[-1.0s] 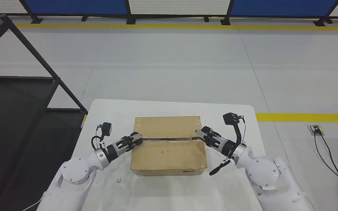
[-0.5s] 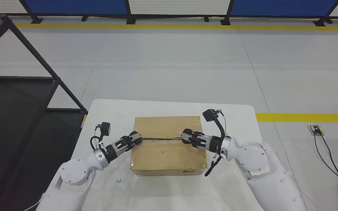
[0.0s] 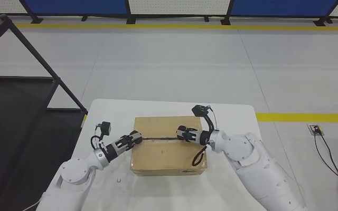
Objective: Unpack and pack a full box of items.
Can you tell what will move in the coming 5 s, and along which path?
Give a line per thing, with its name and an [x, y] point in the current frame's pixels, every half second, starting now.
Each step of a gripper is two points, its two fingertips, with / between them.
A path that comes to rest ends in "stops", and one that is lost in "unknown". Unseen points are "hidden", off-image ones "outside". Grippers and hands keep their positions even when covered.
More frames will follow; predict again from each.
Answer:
robot's left gripper: [141, 134]/[141, 134] [138, 131]/[138, 131] [117, 126]/[117, 126] [102, 132]/[102, 132] [98, 135]/[98, 135] [100, 133]/[100, 133] [107, 130]/[107, 130] [112, 129]/[112, 129] [114, 127]/[114, 127] [115, 129]/[115, 129] [111, 128]/[110, 126]
robot's right gripper: [176, 132]/[176, 132] [175, 135]/[175, 135] [164, 137]/[164, 137] [146, 138]/[146, 138] [131, 143]/[131, 143] [134, 141]/[134, 141] [143, 140]/[143, 140] [163, 135]/[163, 135] [178, 136]/[178, 136] [189, 137]/[189, 137] [202, 127]/[202, 127]

